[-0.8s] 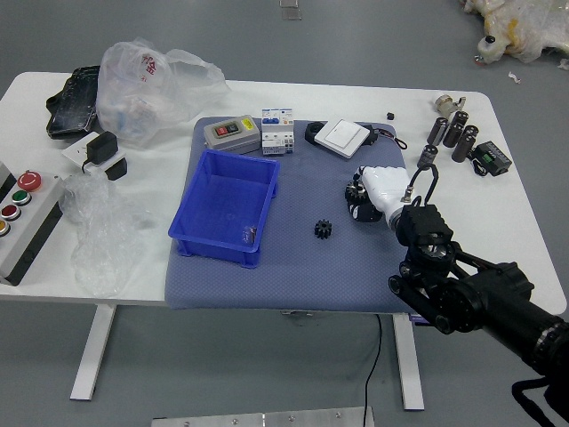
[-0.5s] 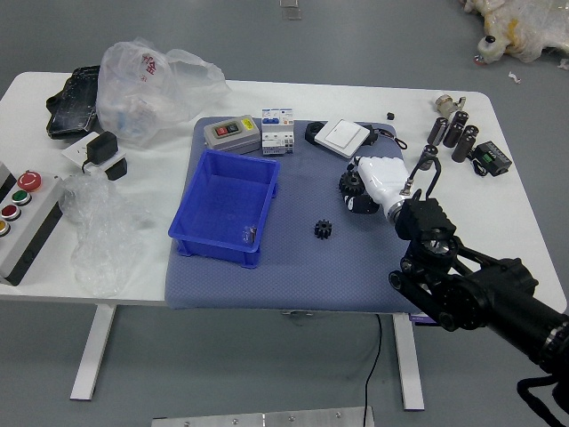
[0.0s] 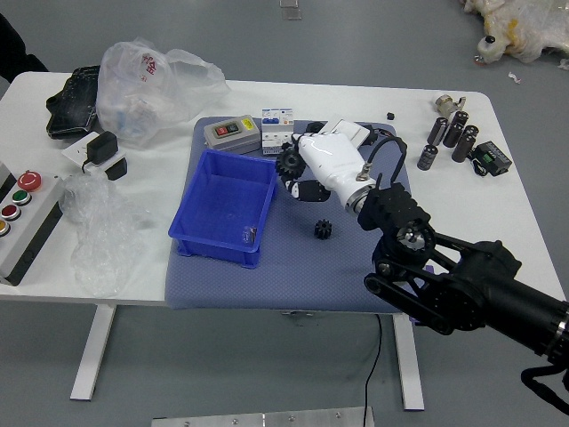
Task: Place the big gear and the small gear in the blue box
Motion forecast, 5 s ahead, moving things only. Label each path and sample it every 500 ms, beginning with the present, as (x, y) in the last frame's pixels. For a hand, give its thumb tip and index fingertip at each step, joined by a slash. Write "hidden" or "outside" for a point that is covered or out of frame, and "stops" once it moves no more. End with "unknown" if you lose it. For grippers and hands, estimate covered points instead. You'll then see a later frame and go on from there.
big black gear: (290, 164) (209, 198) (236, 225) (238, 224) (238, 224) (238, 224) (238, 224) (238, 224) hidden hidden (238, 224)
small black gear: (323, 230) hidden hidden (323, 230) (323, 230) (323, 230) (323, 231) (295, 196) (242, 197) (214, 208) (206, 233)
filled translucent plastic bag: (155, 92) (155, 92) (155, 92) (154, 93) (153, 59) (120, 79) (119, 82) (118, 92) (119, 95) (121, 90) (120, 86)
white robot hand: (287, 181)/(284, 149) (211, 219)/(199, 181) (229, 222)/(220, 188) (262, 181)/(259, 158) (309, 226)/(310, 182) (312, 245)/(312, 200) (316, 245)/(315, 219) (291, 209)/(289, 185) (242, 211)/(234, 185) (217, 222)/(205, 197) (223, 215)/(218, 180)
human hand on the left: outside outside (24, 41)/(24, 49) (132, 27)/(109, 54) outside (20, 42)/(18, 59) (21, 71)/(13, 80) (17, 40)/(19, 57) (34, 27)/(22, 47) outside outside
human hand on the right: outside outside outside (173, 66)/(196, 77) outside (60, 5)/(68, 10) outside (75, 39)/(72, 51) (116, 28)/(117, 36) (88, 23)/(97, 28) outside

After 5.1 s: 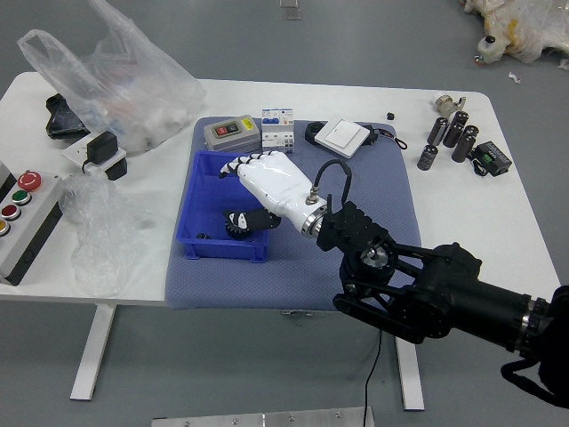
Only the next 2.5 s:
white robot hand: (224, 213)/(220, 175) (264, 148)/(276, 105) (354, 124)/(368, 102) (402, 123)/(415, 110) (411, 138)/(425, 127) (397, 137)/(421, 116)

